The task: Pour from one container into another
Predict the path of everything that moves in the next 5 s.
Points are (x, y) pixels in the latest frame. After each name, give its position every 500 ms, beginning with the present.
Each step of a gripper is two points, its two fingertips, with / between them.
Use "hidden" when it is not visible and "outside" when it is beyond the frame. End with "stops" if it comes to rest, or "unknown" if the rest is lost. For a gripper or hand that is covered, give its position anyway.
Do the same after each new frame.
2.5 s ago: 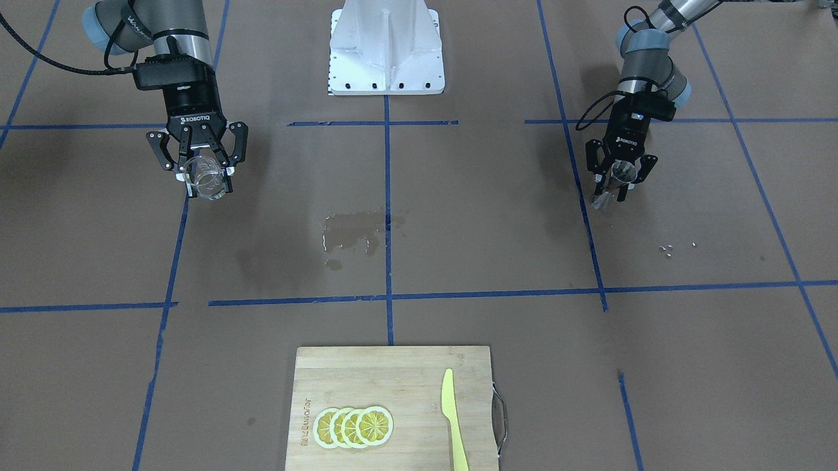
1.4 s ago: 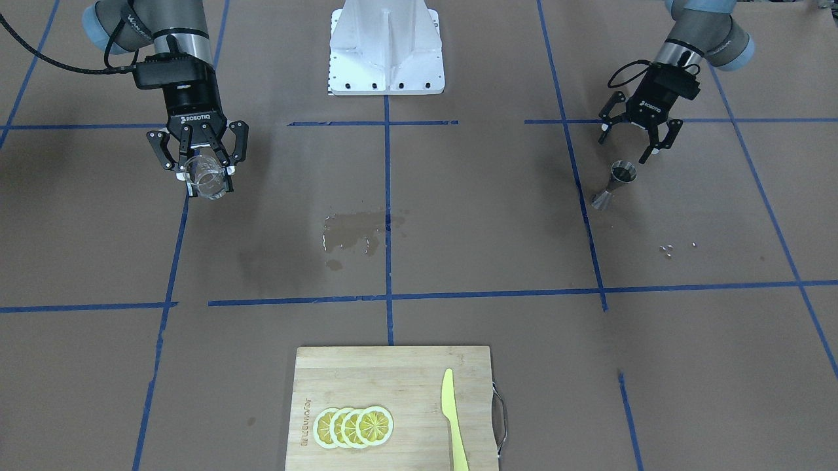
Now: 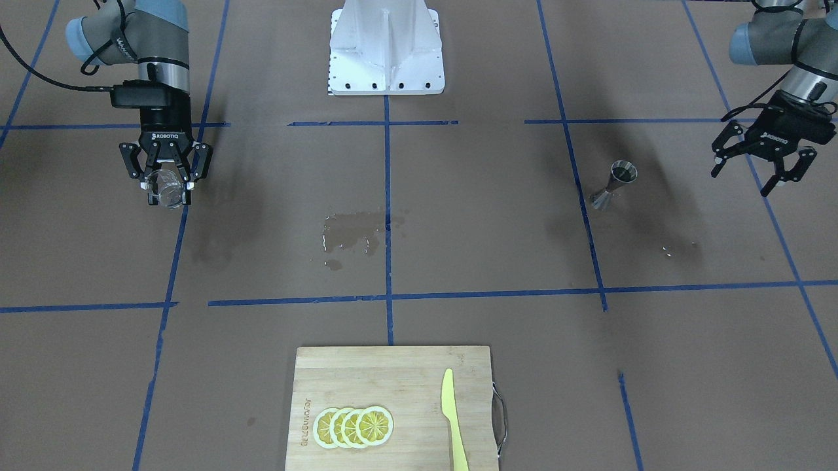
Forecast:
robot's left gripper: (761, 195)/(714, 178) (778, 197)/(730, 180) stops
robot's right gripper: (184, 210)/(154, 210) (186, 216)/(158, 217) (177, 221)/(150, 222) (182, 218)/(156, 219) (186, 215)/(160, 217) (184, 216)/(158, 217) (183, 215)/(157, 217) (182, 215)/(153, 217) (192, 208)/(145, 212) (195, 199)/(149, 205) (182, 179)/(136, 187)

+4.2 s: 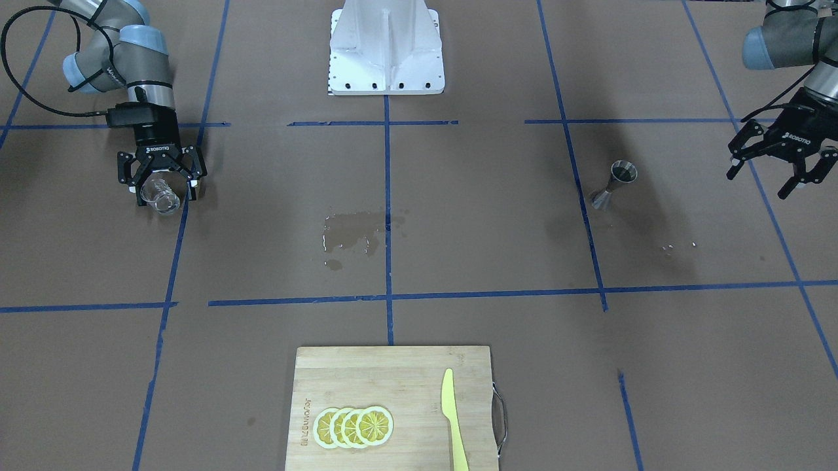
robot's left gripper: (779, 197)/(731, 180) (779, 196)/(731, 179) (780, 196)/(732, 179) (784, 193)/(736, 177) (793, 192)/(745, 178) (785, 183)/(741, 168) (788, 187)/(744, 170) outside outside outside outside
robot's right gripper: (193, 206)/(146, 211) (194, 193)/(148, 201) (174, 171)/(128, 181) (156, 153)/(110, 164) (110, 163)/(61, 173) (47, 166)/outside outside outside outside outside outside

